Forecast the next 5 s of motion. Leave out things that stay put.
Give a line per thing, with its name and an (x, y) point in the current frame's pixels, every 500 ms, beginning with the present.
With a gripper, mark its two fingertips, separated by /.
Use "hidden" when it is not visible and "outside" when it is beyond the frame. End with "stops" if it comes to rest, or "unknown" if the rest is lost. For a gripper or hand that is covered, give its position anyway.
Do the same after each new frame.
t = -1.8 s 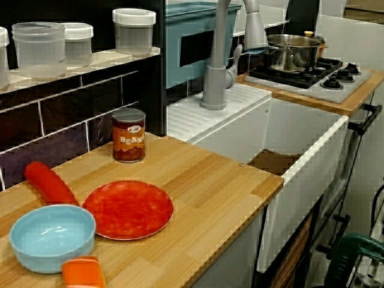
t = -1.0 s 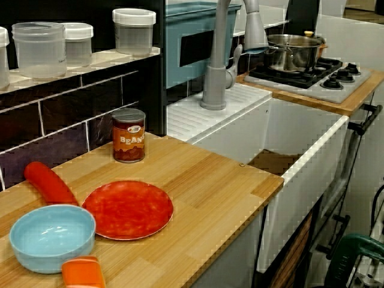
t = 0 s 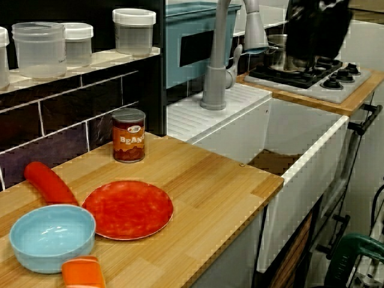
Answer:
black robot gripper: (300, 60)/(328, 58) (259, 69)/(290, 65) (218, 78)/(253, 73) (198, 75)/(234, 69) (187, 78)/(224, 71) (170, 104)/(207, 95) (152, 130)/(190, 119) (123, 163)/(164, 151) (94, 196)/(139, 182) (91, 210)/(138, 197) (83, 212)/(131, 197)

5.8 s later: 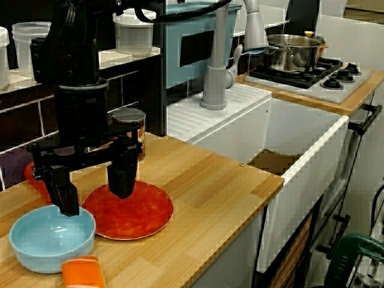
light blue bowl: (53, 238) (53, 238) (53, 238) (53, 238) (52, 240) (50, 239) (48, 226) (45, 213) (64, 184) (102, 152) (150, 122)
black robot gripper: (71, 215)/(119, 197) (70, 221)/(116, 203) (68, 228)/(113, 209) (66, 234)/(110, 215) (77, 235)/(103, 223) (87, 231)/(96, 226) (84, 217)/(93, 212) (81, 203)/(91, 198) (101, 175)/(110, 171) (138, 144)/(146, 141) (182, 113)/(190, 110)

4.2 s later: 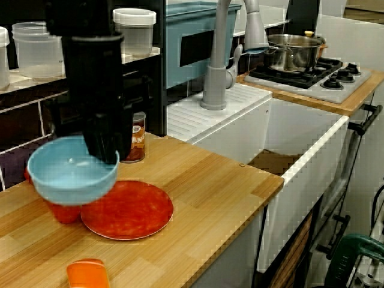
light blue bowl: (73, 170) (121, 140) (160, 120) (184, 114) (208, 109) (226, 107) (223, 123) (221, 138) (216, 149) (211, 158) (212, 158)
black robot gripper: (112, 163)/(120, 159) (155, 132)/(164, 129) (190, 112)/(198, 109) (210, 108)/(218, 106) (230, 105)/(238, 103) (246, 105)/(254, 103) (242, 119)/(250, 117) (239, 133)/(246, 131) (230, 143)/(242, 139) (222, 149)/(239, 142) (221, 146)/(245, 135)

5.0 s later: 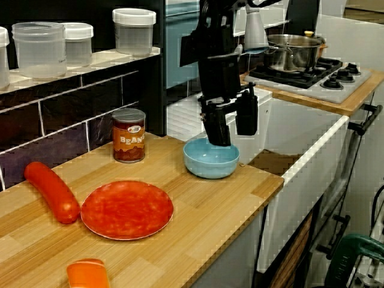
black robot gripper: (221, 146)/(245, 135) (224, 139)/(245, 123) (221, 132)/(237, 112) (216, 127)/(228, 104) (213, 130)/(222, 107) (201, 132)/(215, 114) (185, 134)/(208, 124) (183, 136)/(208, 129) (191, 140)/(212, 130) (199, 143)/(217, 132) (210, 148)/(225, 135)

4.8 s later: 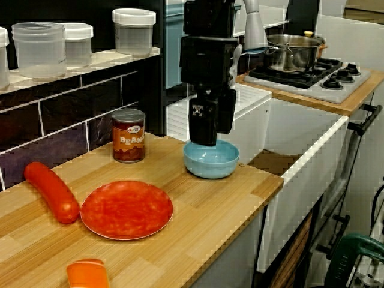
black robot gripper: (203, 145)/(220, 133) (219, 151)/(232, 139) (235, 157)/(245, 144) (233, 166)/(242, 152) (220, 178)/(230, 161) (211, 189)/(220, 174) (207, 195)/(215, 182) (211, 192)/(217, 183) (215, 188)/(220, 184) (221, 185)/(225, 182) (230, 179)/(233, 176)

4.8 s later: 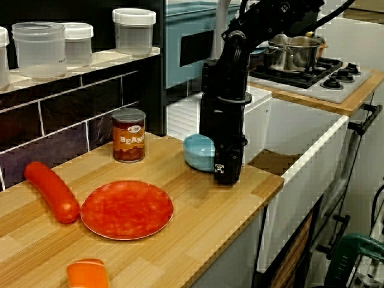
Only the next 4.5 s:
black robot gripper: (226, 184)/(229, 181) (236, 172)/(240, 169) (247, 161)/(251, 158) (257, 151)/(261, 148) (267, 141)/(270, 138) (273, 132)/(275, 130) (263, 130)/(266, 128) (251, 132)/(253, 130) (246, 140)/(249, 138) (245, 149)/(248, 146)

